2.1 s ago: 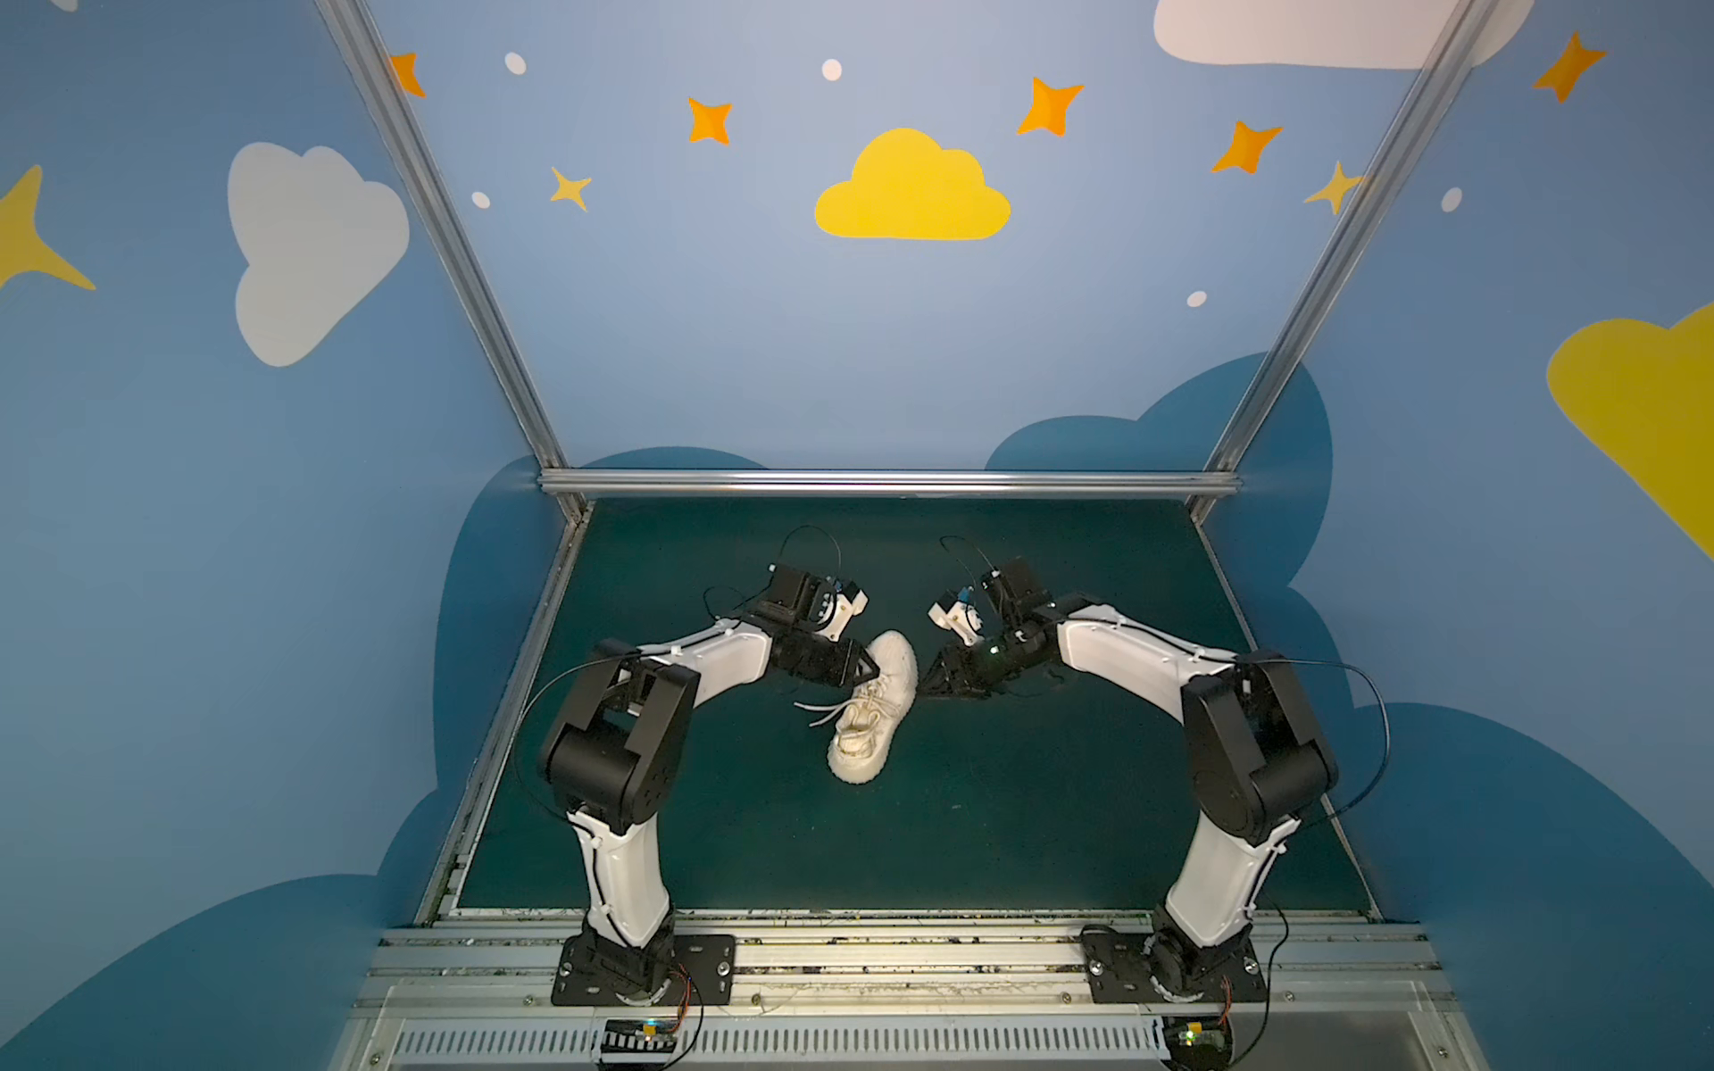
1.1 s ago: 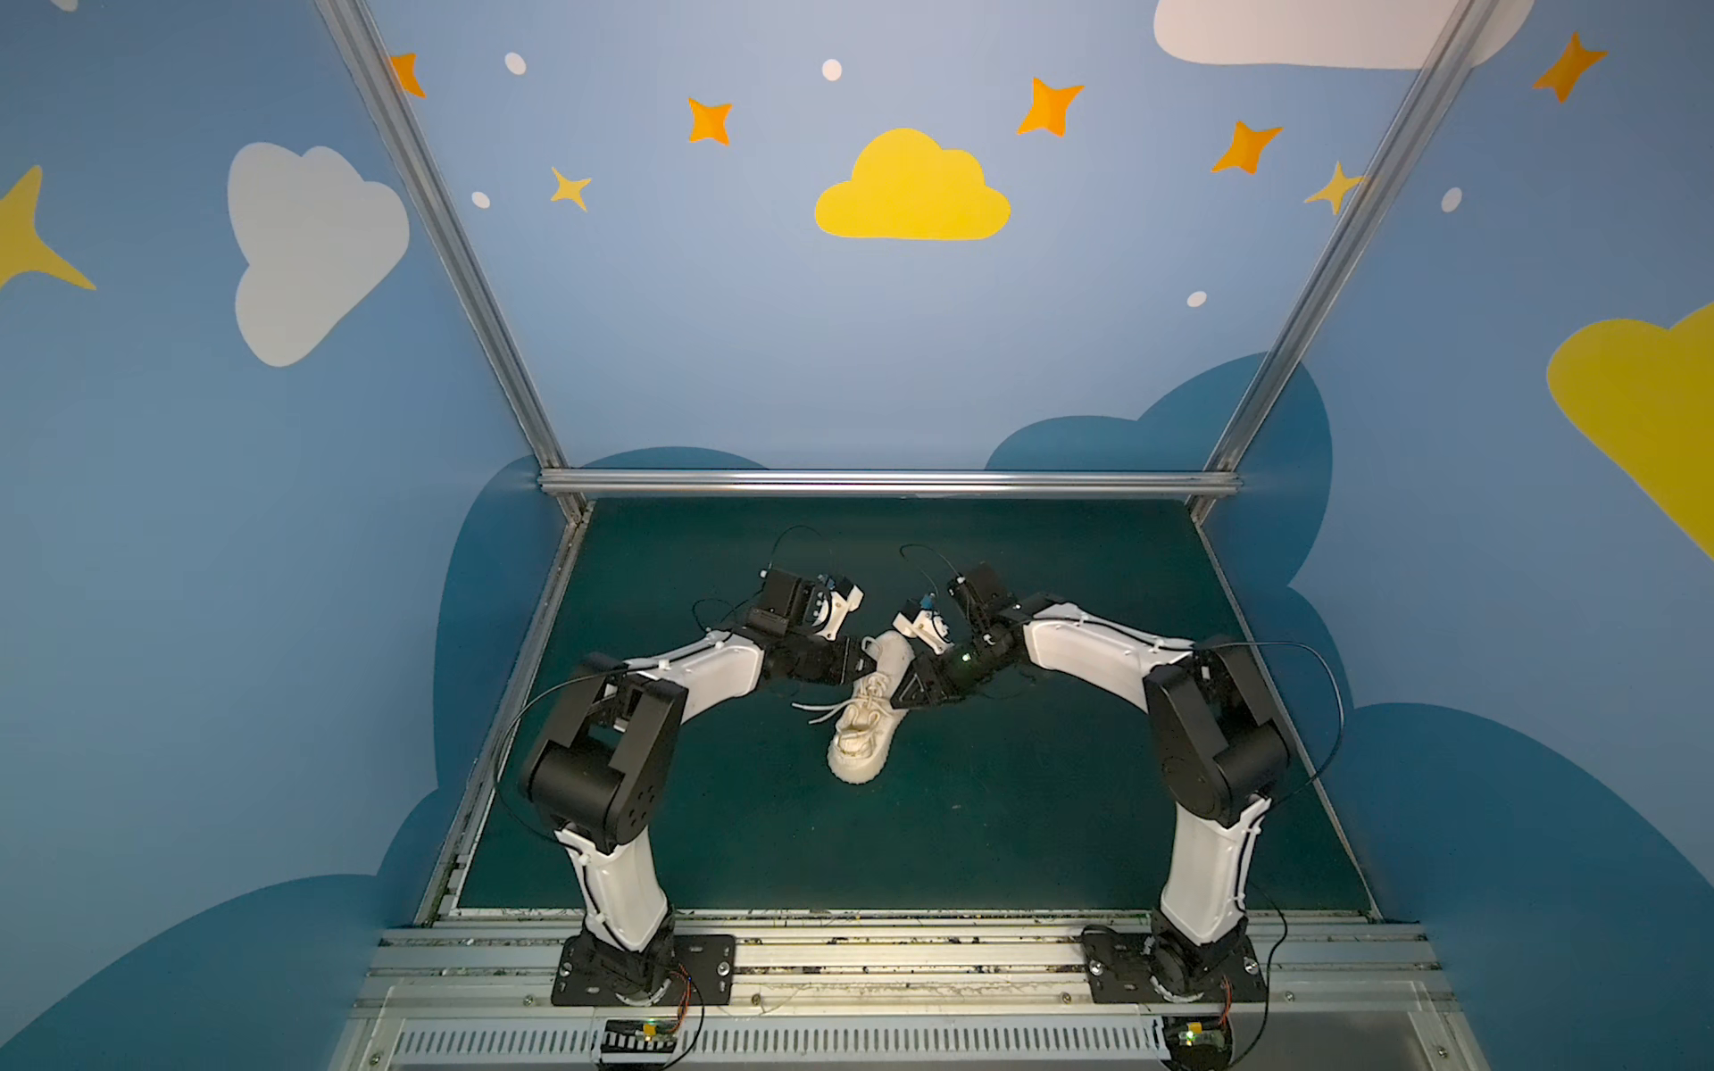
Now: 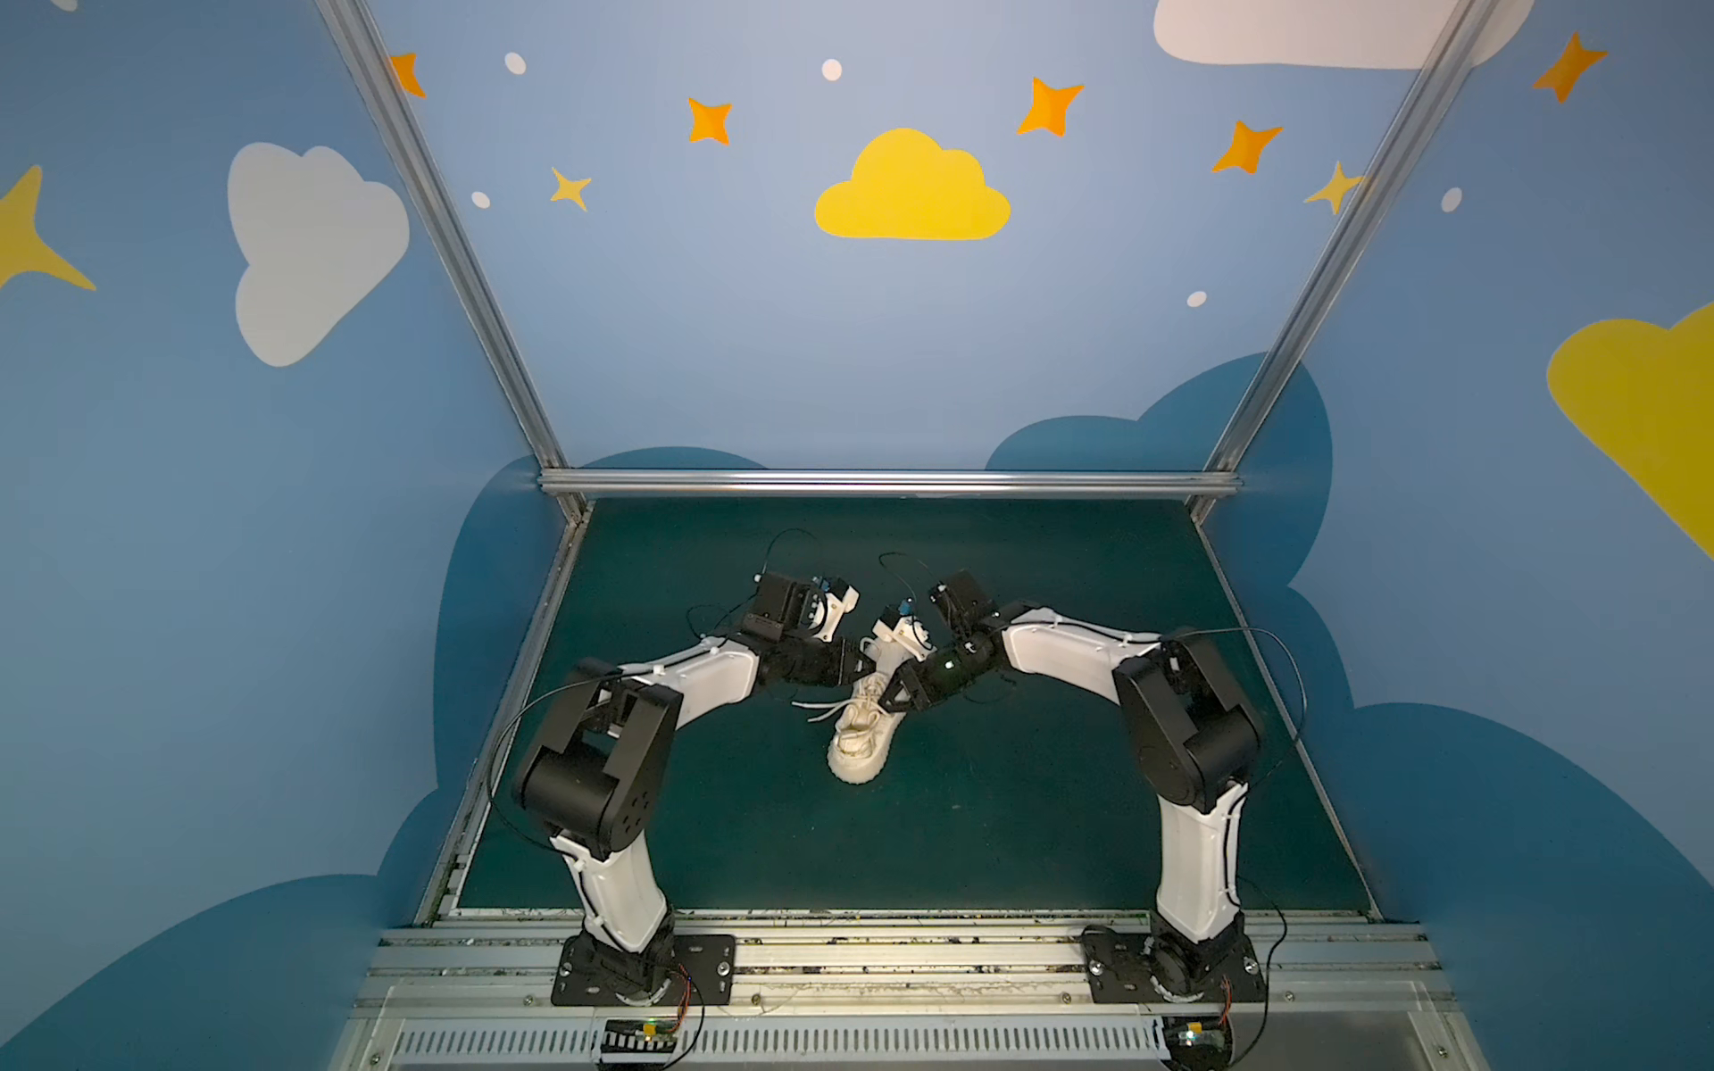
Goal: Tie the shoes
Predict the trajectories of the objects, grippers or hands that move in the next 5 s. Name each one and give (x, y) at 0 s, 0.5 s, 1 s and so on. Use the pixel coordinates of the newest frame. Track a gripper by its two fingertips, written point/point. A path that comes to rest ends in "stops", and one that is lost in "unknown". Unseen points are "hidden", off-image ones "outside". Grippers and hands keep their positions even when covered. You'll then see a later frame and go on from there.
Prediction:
left gripper: (876, 664)/(870, 672) (865, 661)/(860, 669) (845, 661)/(842, 667) (832, 662)/(830, 668) (822, 662)/(820, 667) (830, 657)/(824, 667) (863, 660)/(851, 678) (874, 670)/(863, 685) (865, 671)/(860, 679) (848, 667)/(845, 675) (842, 667)/(839, 675)
right gripper: (878, 702)/(886, 710) (886, 707)/(892, 712) (900, 716)/(902, 722) (911, 725)/(914, 730) stops

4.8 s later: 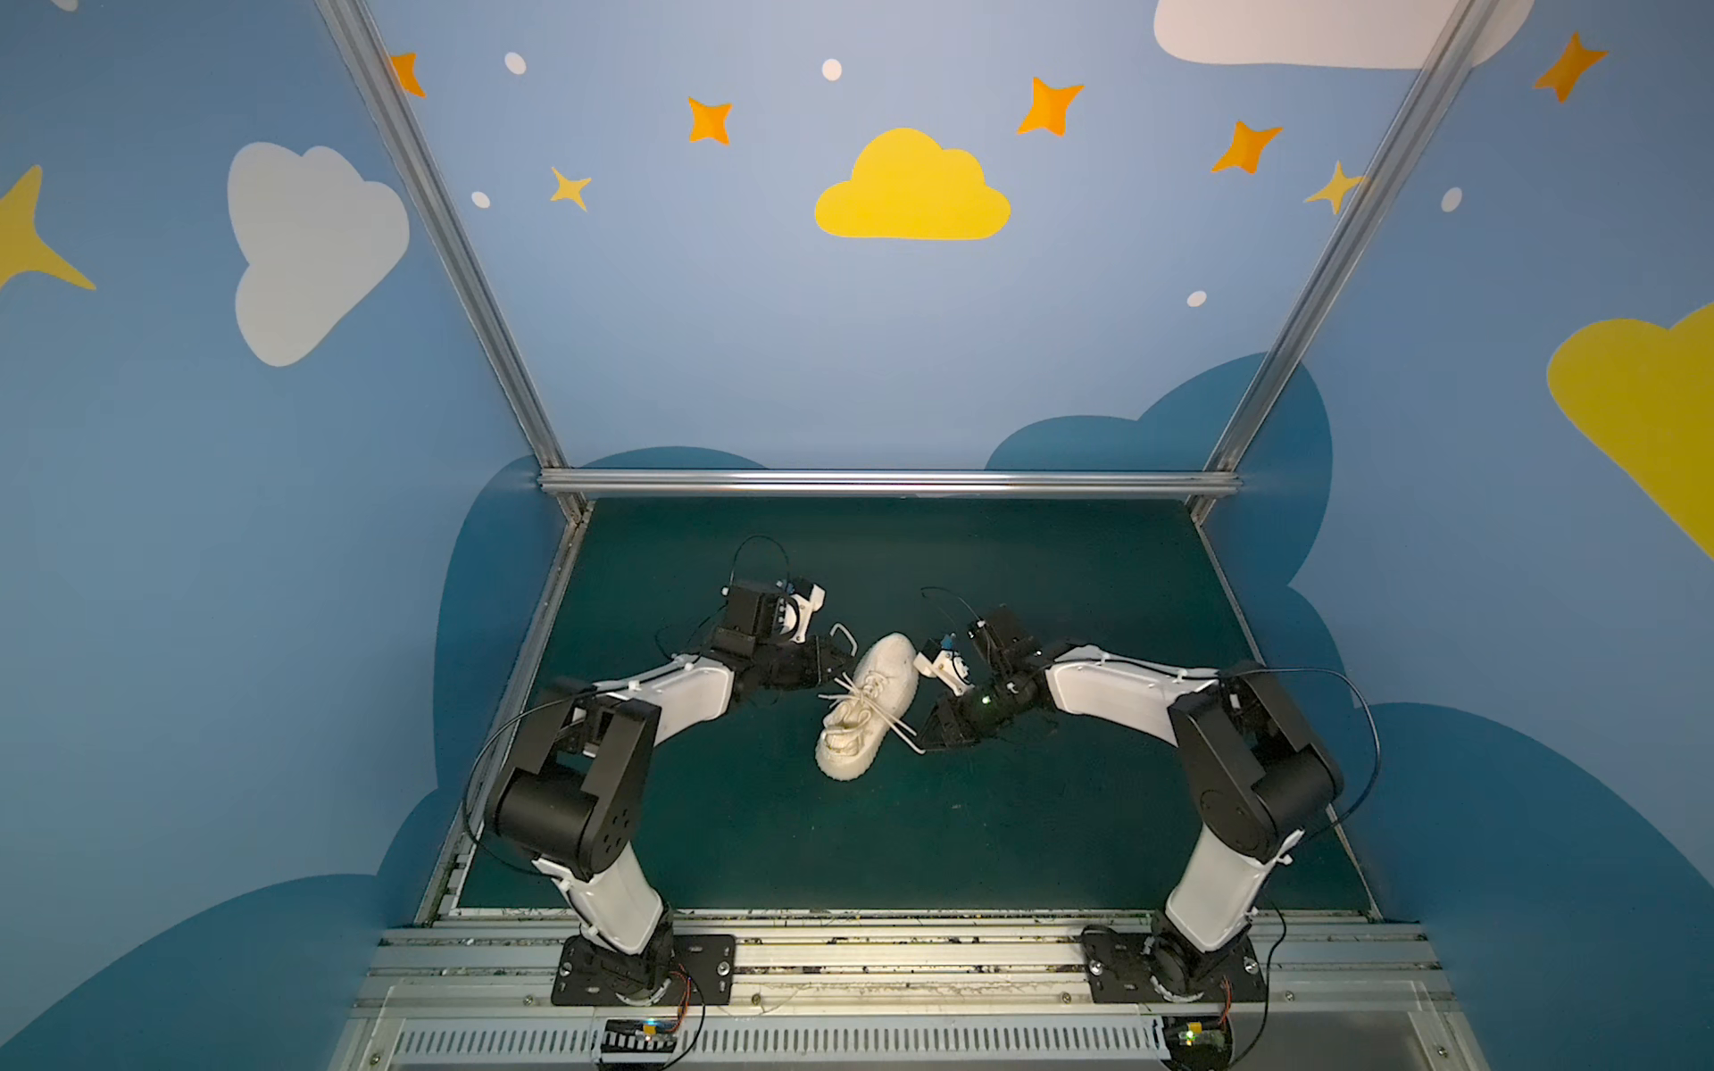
left gripper: (846, 667)/(844, 675) (836, 667)/(833, 675) (825, 670)/(822, 678) (823, 672)/(820, 680) (820, 672)/(817, 680) (832, 655)/(825, 678) (845, 675)/(837, 699) (868, 701)/(860, 717) (895, 715)/(889, 723) (817, 693)/(804, 712) (826, 698)/(808, 726)
right gripper: (919, 736)/(921, 742) (919, 734)/(921, 739) (922, 734)/(925, 739) (926, 736)/(929, 741) (931, 736)/(934, 742) (926, 730)/(937, 742) (925, 718)/(942, 729) (930, 706)/(949, 717) (919, 685)/(937, 693) (892, 675)/(913, 677) (872, 666)/(895, 662)

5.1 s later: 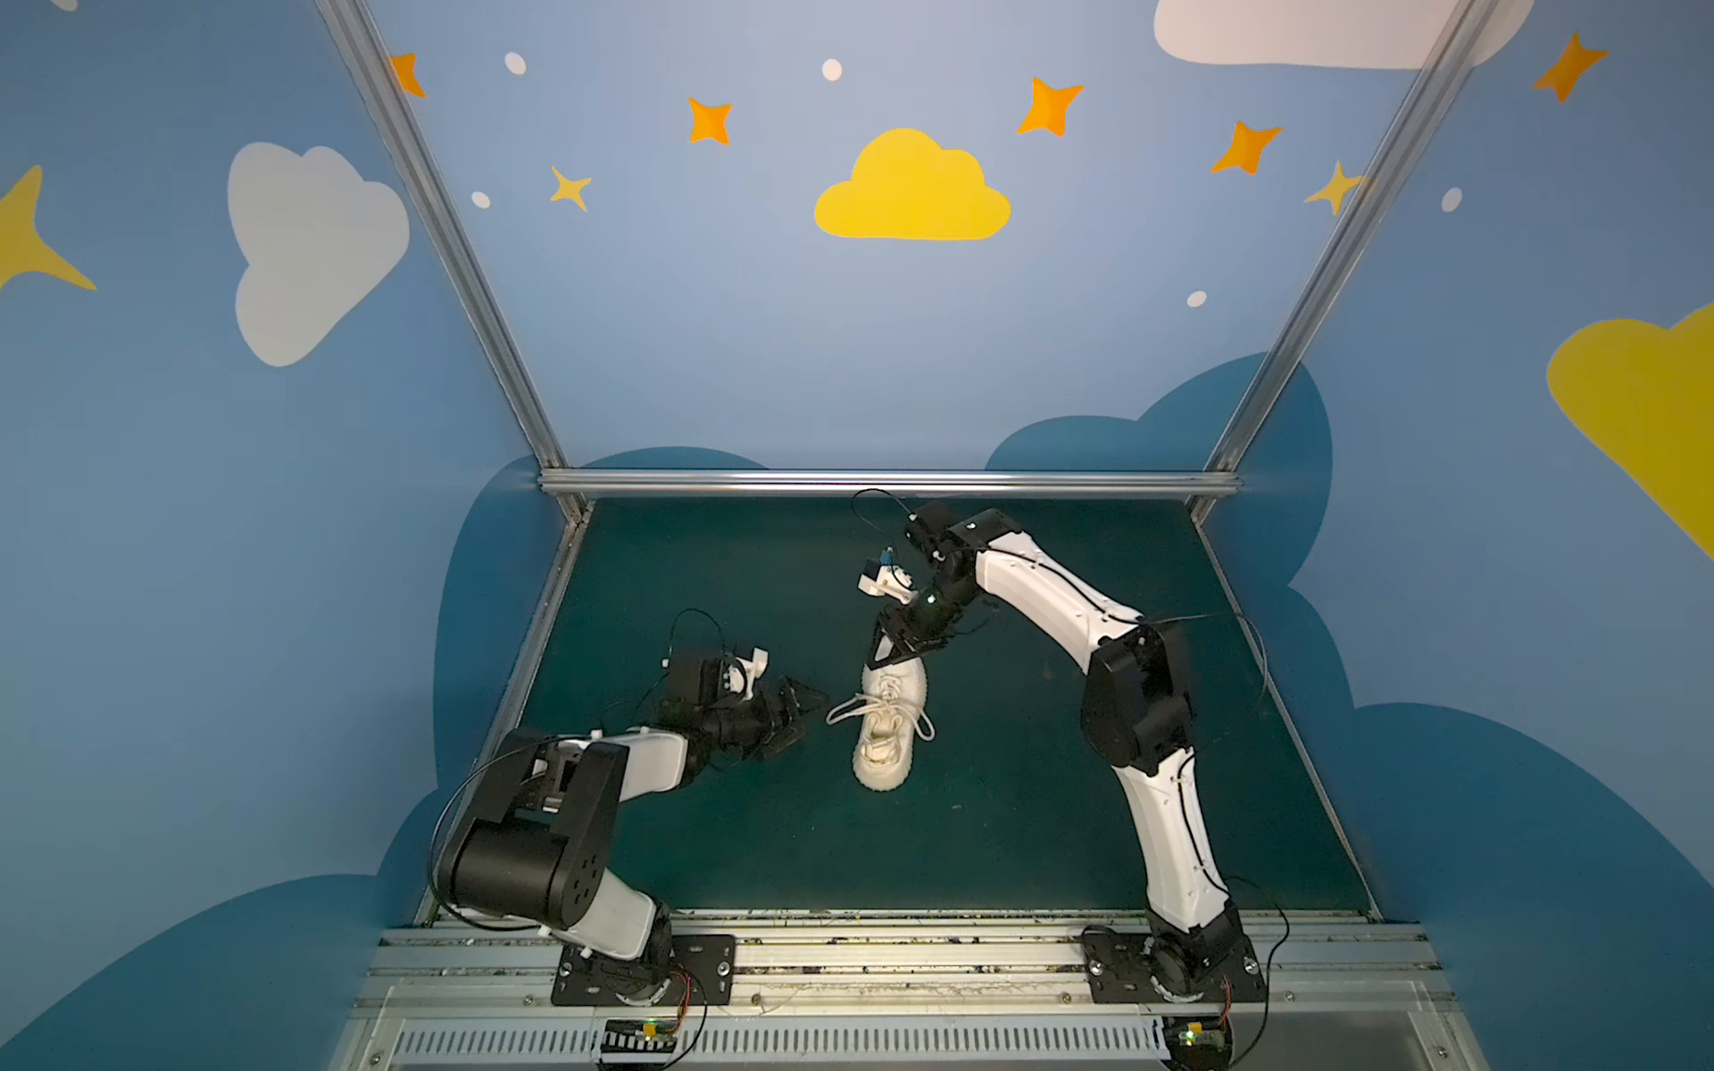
left gripper: (828, 699)/(809, 728) (828, 666)/(812, 709) (830, 688)/(817, 731) (846, 704)/(838, 718) (825, 704)/(822, 712) (827, 718)/(824, 726) (830, 723)/(827, 731) (826, 714)/(823, 722) (825, 706)/(822, 712) (827, 697)/(824, 703) (829, 689)/(827, 694)
right gripper: (868, 664)/(892, 659) (872, 642)/(896, 645) (892, 637)/(916, 643) (884, 632)/(905, 632) (862, 677)/(881, 672) (864, 689)/(883, 682) (867, 695)/(884, 687) (870, 696)/(882, 690) (873, 696)/(881, 691) (876, 688)/(884, 684) (880, 679)/(888, 675)

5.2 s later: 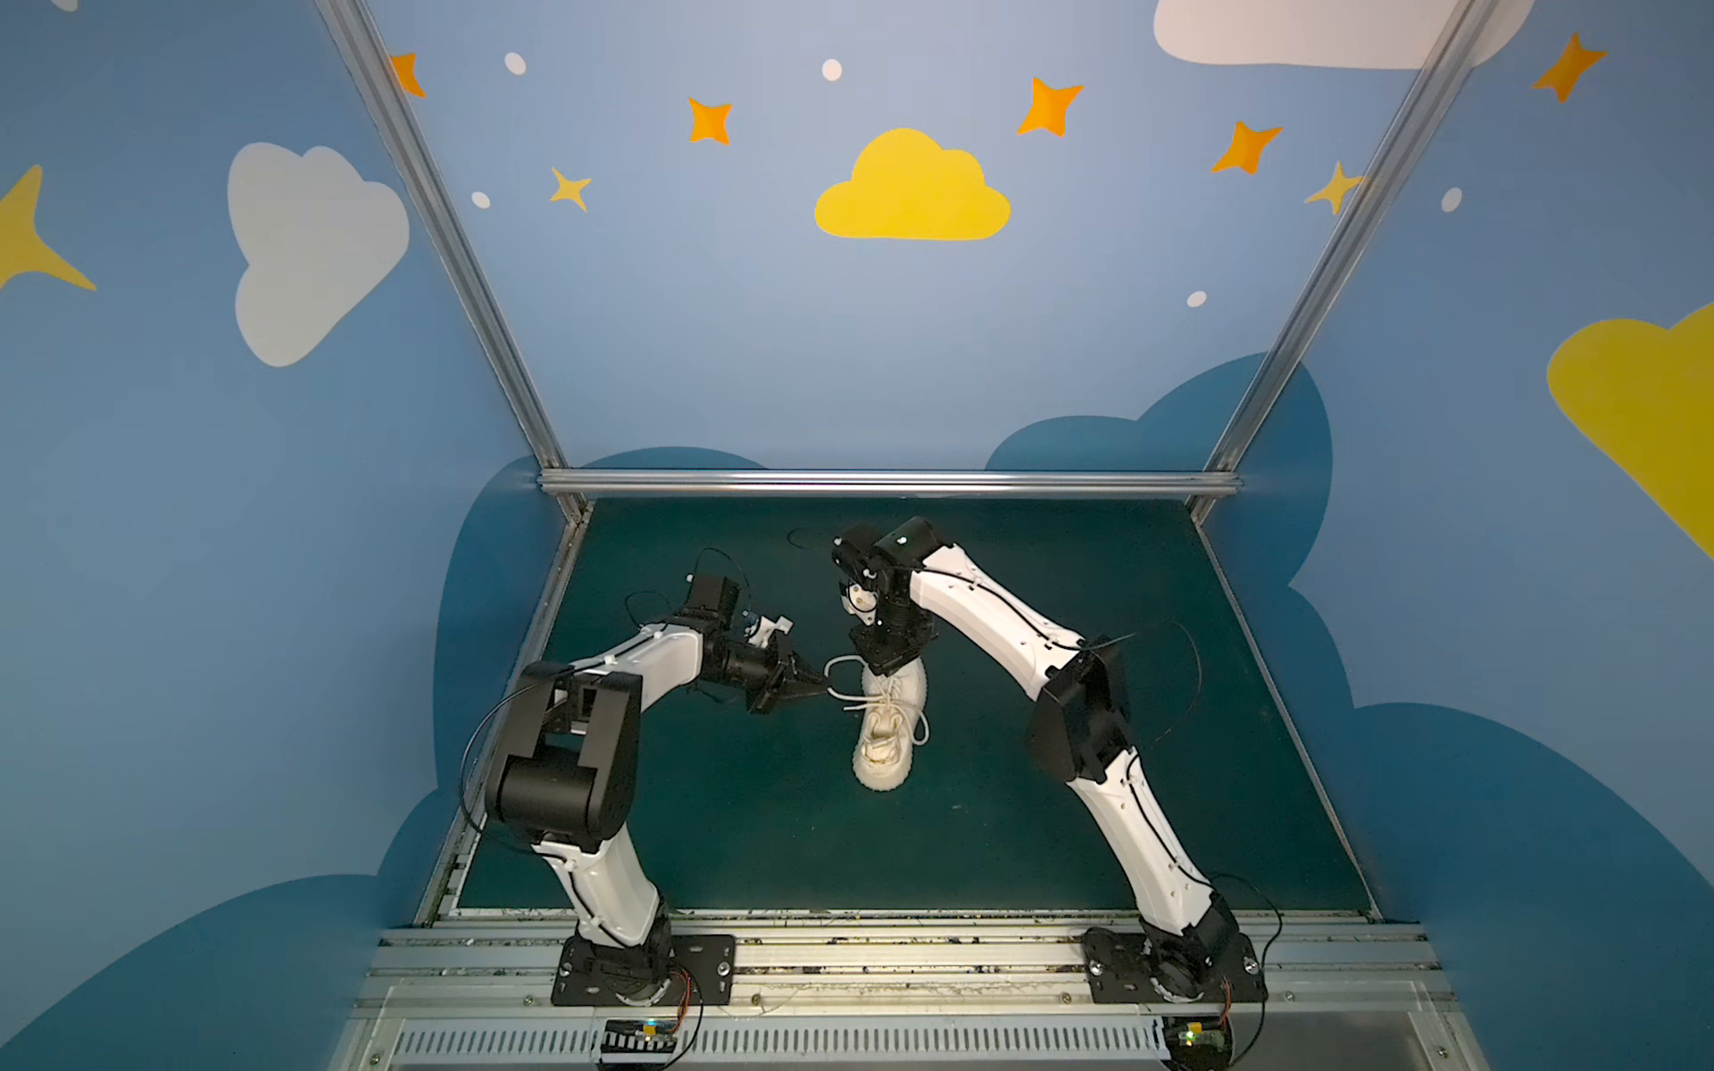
left gripper: (830, 685)/(828, 691) (840, 691)/(836, 696) (850, 697)/(845, 702) (852, 696)/(848, 702) (849, 697)/(846, 702) (849, 704)/(846, 710) (844, 683)/(841, 688) (844, 683)/(841, 688) (851, 664)/(840, 675) (868, 638)/(844, 659) (893, 651)/(867, 673)
right gripper: (881, 675)/(889, 672) (887, 676)/(895, 673) (892, 677)/(900, 674) (895, 677)/(903, 675) (895, 678)/(903, 675) (897, 680)/(905, 677) (913, 683)/(921, 680) stops

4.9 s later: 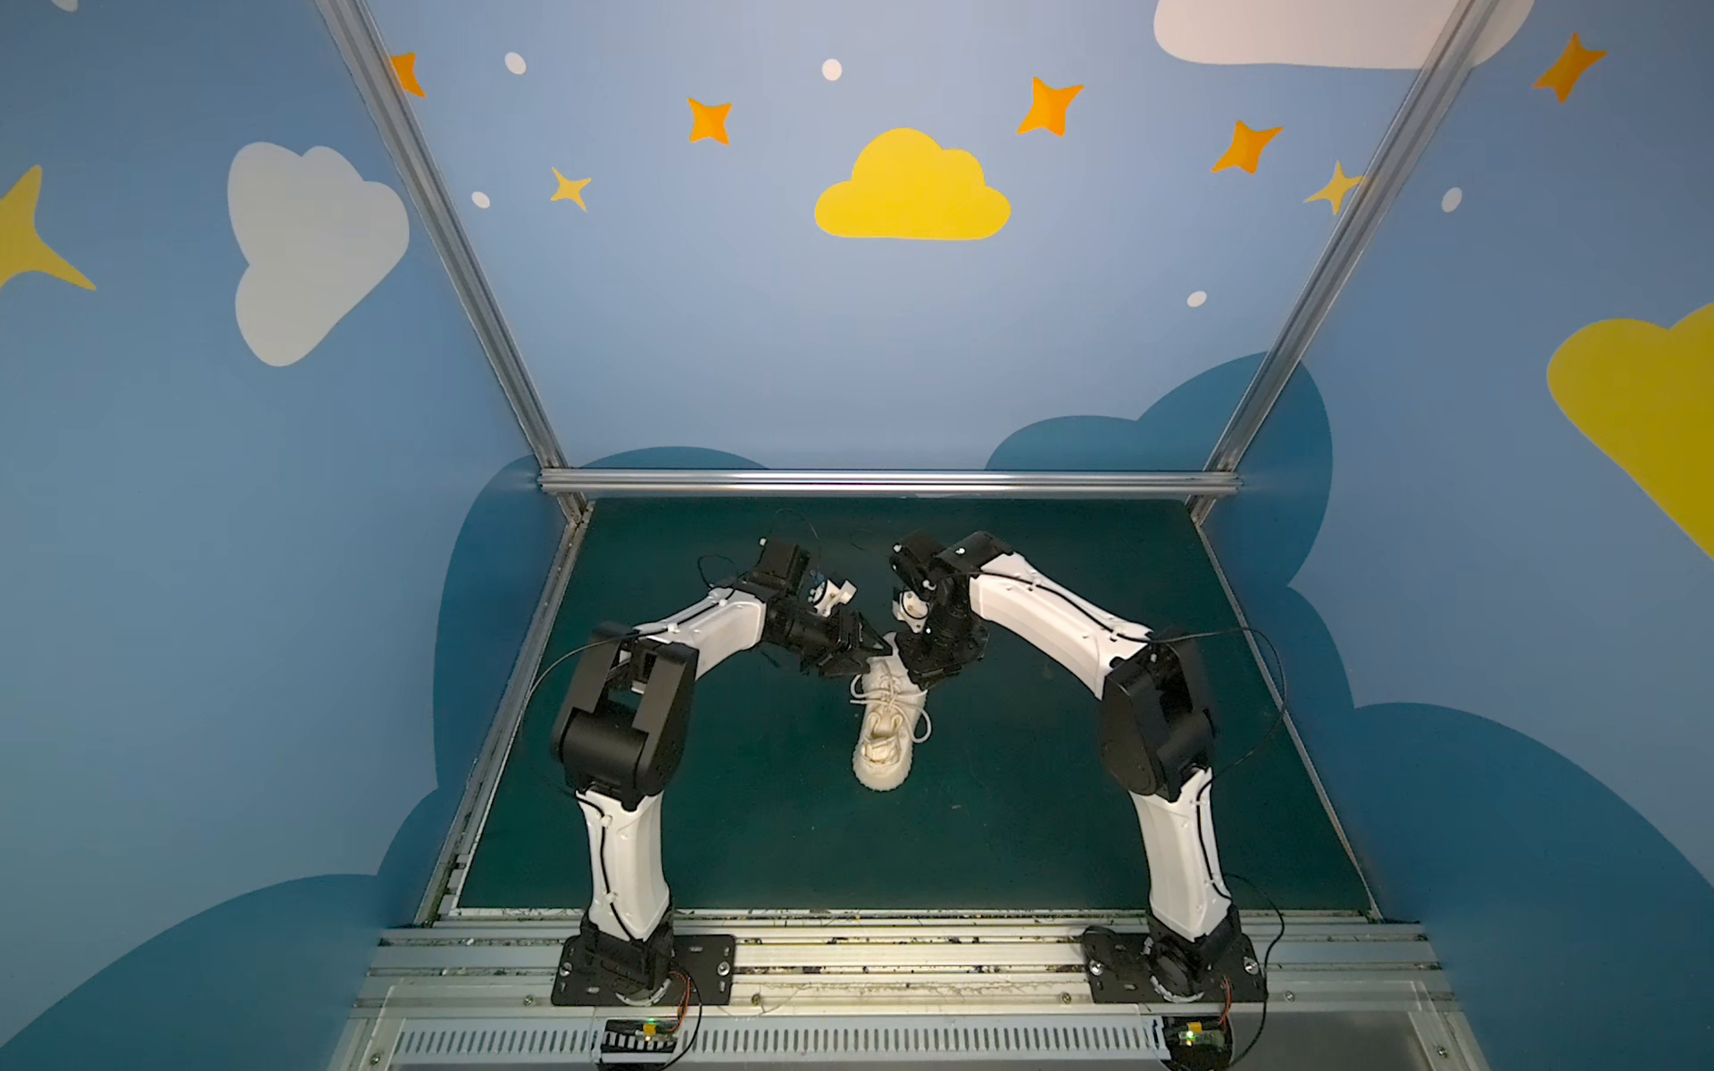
left gripper: (892, 651)/(865, 672) (893, 656)/(872, 674) (888, 663)/(875, 672) (878, 660)/(871, 668) (876, 661)/(870, 667) (882, 653)/(862, 673) (865, 676)/(847, 696) (862, 689)/(848, 708) stops
right gripper: (924, 688)/(932, 685) (926, 689)/(934, 687) (933, 693)/(941, 690) (945, 698)/(953, 695) (959, 695)/(967, 692) (944, 689)/(965, 687) (923, 684)/(945, 681) (895, 691)/(916, 690) (885, 695)/(905, 695) stops

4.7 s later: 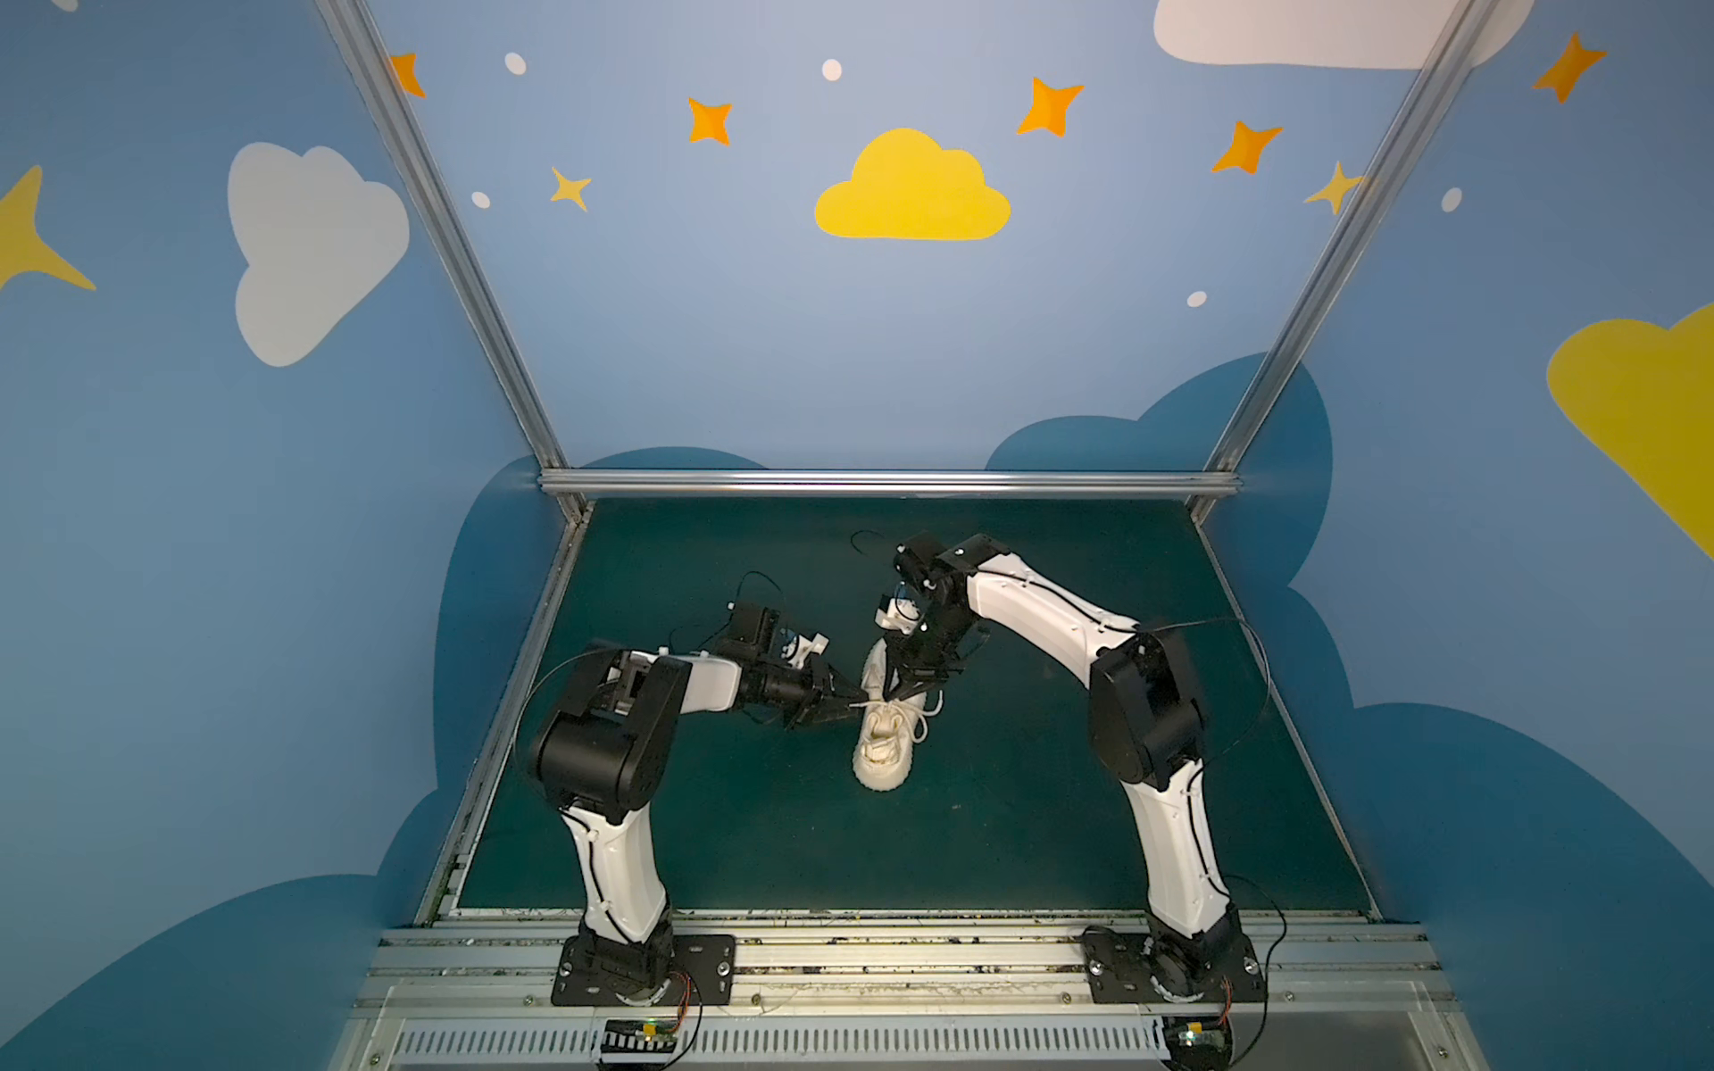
left gripper: (862, 696)/(849, 718) (868, 691)/(857, 710) (859, 697)/(851, 708) (851, 698)/(845, 704) (850, 681)/(838, 689) (849, 665)/(832, 675) (858, 673)/(839, 681) (870, 680)/(852, 685) (875, 690)/(860, 692) stops
right gripper: (884, 696)/(903, 696) (884, 696)/(903, 696) (884, 698)/(901, 698) (885, 696)/(901, 696) (890, 681)/(908, 683) (896, 667)/(915, 669) (931, 682)/(947, 684) (975, 702)/(988, 704) (978, 706)/(991, 707) (980, 710)/(994, 711) (966, 721)/(980, 724)

